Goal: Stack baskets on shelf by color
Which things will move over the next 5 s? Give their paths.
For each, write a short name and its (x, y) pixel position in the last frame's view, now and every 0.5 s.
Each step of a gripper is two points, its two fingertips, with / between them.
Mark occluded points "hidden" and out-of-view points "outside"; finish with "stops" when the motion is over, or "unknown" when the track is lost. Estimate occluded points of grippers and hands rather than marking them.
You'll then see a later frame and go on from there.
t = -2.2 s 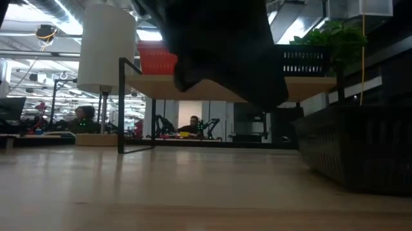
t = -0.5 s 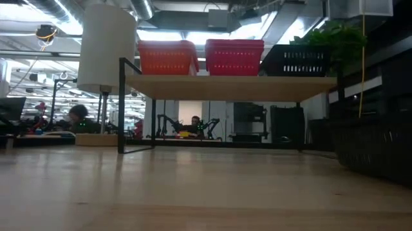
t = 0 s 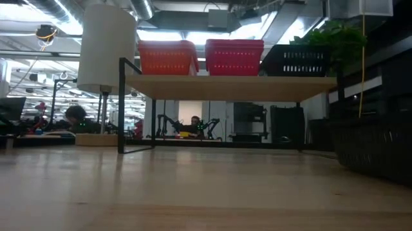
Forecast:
black plastic basket: (393, 150) (385, 139) hidden hidden (294, 20) (295, 37) (296, 39) (296, 43) (295, 48) (295, 51) (295, 57)
right gripper: outside outside outside outside outside (308, 21)/(315, 23) (308, 22)/(315, 24) (306, 24)/(313, 26) (298, 25)/(304, 26) (293, 28)/(300, 30) (292, 44)/(304, 46)

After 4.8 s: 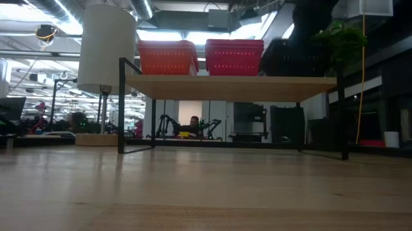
left gripper: outside outside outside (88, 59)/(98, 35) (100, 84)/(106, 62) (93, 86)/(100, 64) (89, 84)/(96, 64) (86, 82)/(92, 63) (85, 81)/(91, 62) stops
right gripper: (292, 44)/(304, 46) outside outside outside outside outside outside (362, 66)/(360, 49) (361, 66)/(358, 49) stops

